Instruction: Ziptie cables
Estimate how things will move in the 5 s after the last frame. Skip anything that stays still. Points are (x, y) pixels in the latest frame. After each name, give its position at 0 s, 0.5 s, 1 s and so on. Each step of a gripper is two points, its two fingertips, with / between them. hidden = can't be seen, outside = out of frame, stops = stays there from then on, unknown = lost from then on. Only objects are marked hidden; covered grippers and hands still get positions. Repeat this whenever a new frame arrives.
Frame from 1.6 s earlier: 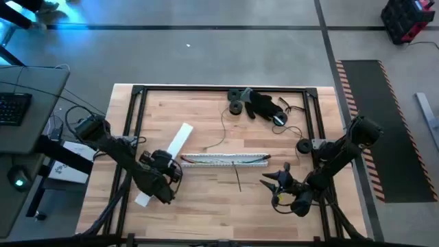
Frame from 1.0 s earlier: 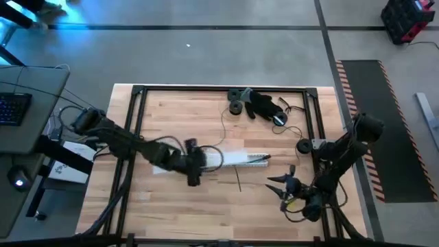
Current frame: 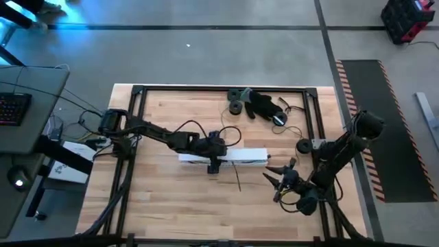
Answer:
black zip tie: (237, 176) (236, 177) (236, 177) (236, 178) (236, 178) (236, 178) (235, 180) (235, 182) (235, 185) (235, 183) (234, 181)
right gripper: (262, 173)/(265, 167) (257, 168)/(260, 162) (253, 163)/(256, 158) (248, 156)/(252, 152) stops

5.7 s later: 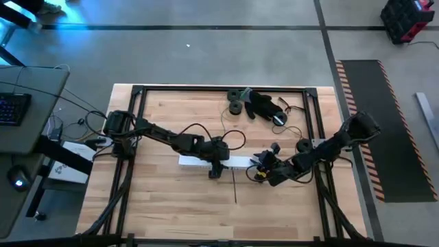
right gripper: (250, 160)/(253, 154) (250, 161)/(253, 155) (245, 169)/(247, 162) (243, 172)/(245, 160) (245, 169)/(246, 155) (246, 168)/(247, 154) (245, 168)/(245, 155) (240, 168)/(240, 155) (238, 168)/(238, 156) (240, 168)/(240, 156) (248, 169)/(249, 155)

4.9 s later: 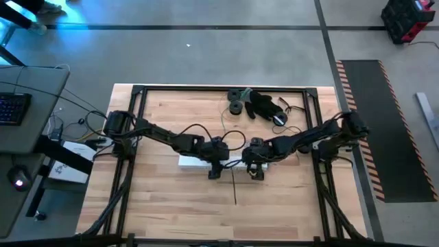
black zip tie: (234, 184) (234, 184) (233, 184) (234, 184) (234, 184) (233, 184) (233, 183) (232, 180) stops

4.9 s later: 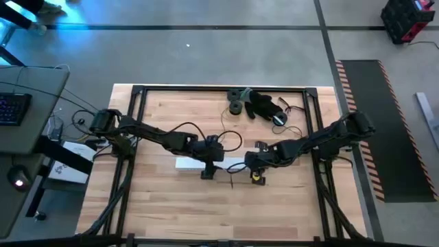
left gripper: (222, 169)/(222, 151) (220, 167)/(220, 150) (220, 167)/(220, 150) (220, 165)/(219, 151) (217, 164)/(217, 154) (209, 167)/(209, 163) (209, 167)/(209, 164) (210, 166)/(210, 162) (203, 166)/(203, 163) (196, 167)/(196, 164) (195, 168)/(195, 165)
right gripper: (250, 169)/(251, 157) (253, 168)/(253, 156) (253, 167)/(253, 156) (250, 166)/(250, 157) (246, 166)/(246, 159) (236, 164)/(236, 160) stops

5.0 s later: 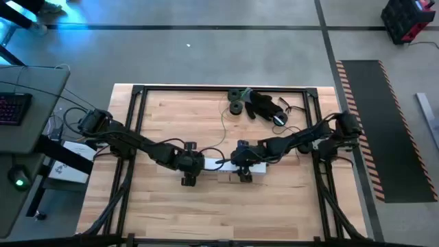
left gripper: (195, 168)/(195, 165) (198, 167)/(198, 163) (192, 166)/(193, 163) (187, 166)/(188, 162) (187, 166)/(188, 162) (187, 166)/(188, 162) (187, 166)/(188, 162) (187, 166)/(187, 161) (186, 165)/(186, 157) (189, 163)/(188, 156) (189, 163)/(188, 156)
right gripper: (236, 165)/(236, 161) (237, 162)/(237, 158) (235, 166)/(235, 156) (232, 169)/(233, 154) (225, 169)/(224, 155) (202, 167)/(202, 163) (196, 167)/(196, 162) (191, 167)/(191, 162) (190, 167)/(190, 161) (191, 167)/(190, 162) (203, 162)/(203, 159)

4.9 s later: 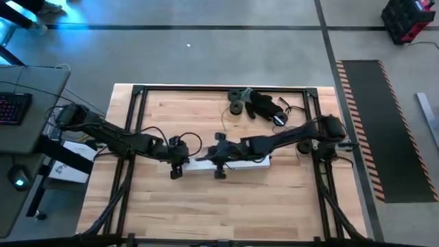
white duct cover: (225, 162) (225, 162) (225, 162) (227, 160) (227, 158) (226, 159) (224, 158) (224, 158) (224, 154) (223, 156) (220, 154)
black zip tie: (229, 167) (237, 172) (235, 170) (244, 174) (205, 179) (202, 178) (202, 148) (198, 145) (200, 139) (200, 136) (198, 135)
thin yellow-green wire: (222, 130) (222, 130) (222, 130) (222, 130) (231, 126) (232, 126) (242, 123) stops
left gripper: (189, 163)/(188, 156) (190, 163)/(189, 156) (193, 159)/(192, 154) (194, 164)/(194, 153) (214, 141)/(211, 135) (208, 137)/(206, 132) (223, 135)/(222, 130) (212, 184)/(205, 173) (198, 174)/(192, 165) (193, 172)/(188, 160) (195, 170)/(189, 158)
right gripper: (196, 161)/(195, 158) (231, 166)/(231, 163) (231, 158)/(231, 156) (258, 161)/(260, 154) (242, 183)/(244, 180) (246, 187)/(244, 180) (222, 186)/(222, 183) (245, 147)/(244, 142) (251, 148)/(247, 137) (253, 155)/(250, 144) (236, 161)/(236, 152)

